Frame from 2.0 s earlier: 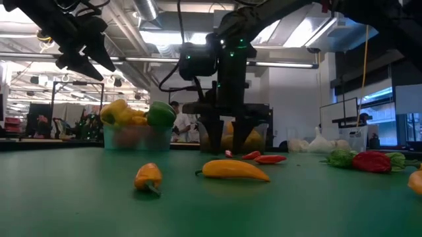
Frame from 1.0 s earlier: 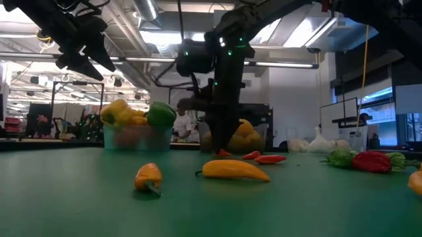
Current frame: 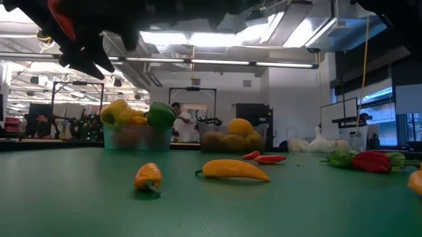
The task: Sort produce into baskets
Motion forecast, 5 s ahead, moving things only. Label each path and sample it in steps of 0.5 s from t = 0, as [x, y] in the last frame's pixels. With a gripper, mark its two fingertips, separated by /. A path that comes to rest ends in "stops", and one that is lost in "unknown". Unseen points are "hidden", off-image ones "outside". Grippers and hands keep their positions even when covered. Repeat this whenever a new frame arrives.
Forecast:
robot's right gripper: [57, 8]/[57, 9] outside outside outside outside [205, 82]/[198, 89] [261, 120]/[250, 124] [260, 152]/[249, 151] [251, 156]/[242, 153] [255, 168]/[246, 166] [251, 164]/[249, 164]

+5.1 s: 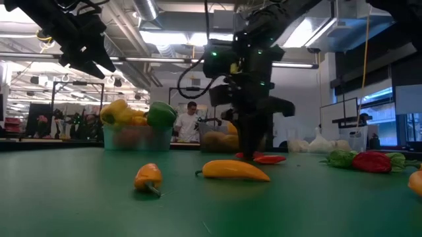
robot's right gripper: [245, 159]/[244, 158] [141, 58]/[141, 58] outside outside outside outside outside [179, 91]/[171, 98] [252, 84]/[241, 91] [271, 108]/[261, 112] [278, 153]/[263, 154]

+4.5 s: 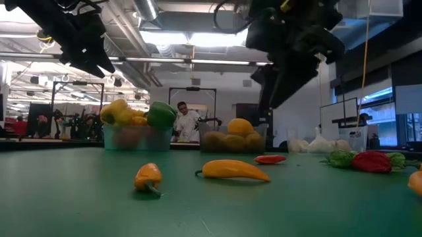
small red chili pepper: [270, 159] [270, 159] [270, 159] [245, 144] [215, 124] [106, 24] hidden hidden hidden hidden hidden
robot's right gripper: [271, 108]/[261, 112] [278, 153]/[263, 154] [279, 171]/[264, 169] [269, 173]/[266, 171] [210, 127]/[210, 127] [101, 14]/[101, 15] outside outside outside outside [156, 85]/[151, 93]

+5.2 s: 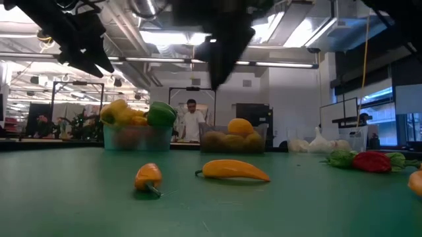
robot's right gripper: [222, 81]/[215, 88] [311, 64]/[308, 70] [379, 120]/[384, 123] [366, 136]/[392, 144] [354, 159]/[385, 167] [334, 145]/[365, 157] [352, 151]/[381, 157] [355, 156]/[384, 162] [369, 161]/[397, 163] [373, 173]/[393, 173] [365, 165]/[371, 166]

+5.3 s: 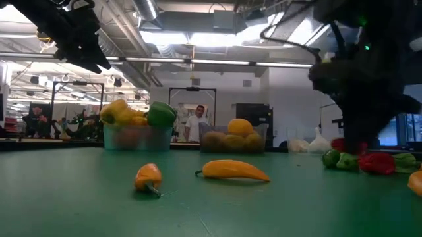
red habanero pepper: [349, 146] [225, 85] hidden hidden hidden hidden hidden hidden hidden hidden hidden
robot's left gripper: [101, 73]/[110, 68] [101, 73]/[110, 68] [101, 73]/[110, 69] [100, 74]/[110, 69] [99, 74]/[110, 69] [99, 74]/[110, 69] [99, 74]/[110, 69] [99, 74]/[110, 69] [100, 74]/[110, 69] [104, 73]/[111, 66] [102, 61]/[107, 55]
robot's right gripper: [348, 152]/[352, 153] [217, 81]/[219, 84] [81, 40]/[83, 45] outside outside outside [85, 70]/[94, 93] [225, 81]/[221, 89] [185, 83]/[198, 94] [191, 85]/[207, 95] [216, 97]/[226, 110]

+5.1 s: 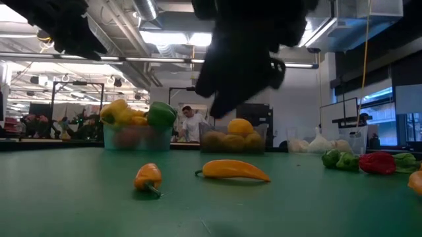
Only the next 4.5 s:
long orange pepper: [233, 170] [233, 170] [240, 170] [235, 162] [186, 121] hidden hidden hidden hidden hidden
robot's right gripper: [199, 94]/[214, 115] [213, 134]/[226, 141] [205, 165]/[221, 167] [226, 179]/[233, 177] [191, 137]/[194, 137] [74, 34]/[75, 36] outside outside outside outside

